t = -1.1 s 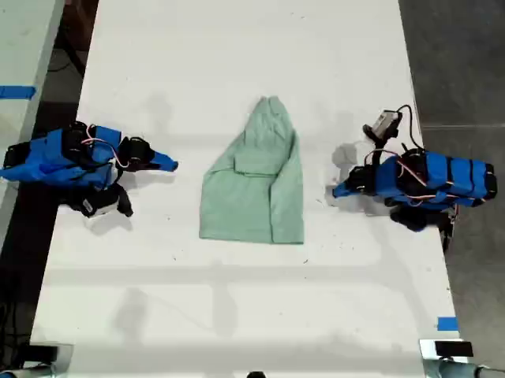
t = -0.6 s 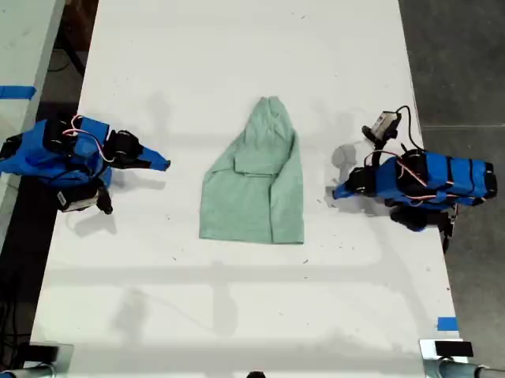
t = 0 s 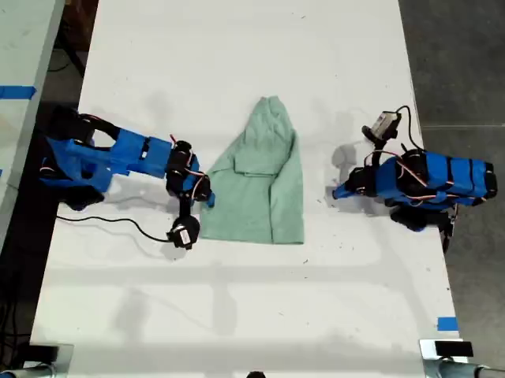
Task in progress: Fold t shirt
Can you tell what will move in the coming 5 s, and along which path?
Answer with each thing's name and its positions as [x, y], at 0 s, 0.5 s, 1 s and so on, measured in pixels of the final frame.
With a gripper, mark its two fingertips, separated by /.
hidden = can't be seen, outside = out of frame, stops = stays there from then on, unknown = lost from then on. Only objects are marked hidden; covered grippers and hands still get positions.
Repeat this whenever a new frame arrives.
light green t-shirt: [257, 185] [258, 185] [261, 184] [270, 181] stops
robot's left gripper: [202, 204]/[213, 205] [207, 206]/[208, 206] [231, 199]/[231, 199] [269, 207]/[269, 207] [271, 197]/[274, 198] [195, 151]/[195, 151] [178, 170]/[178, 170] stops

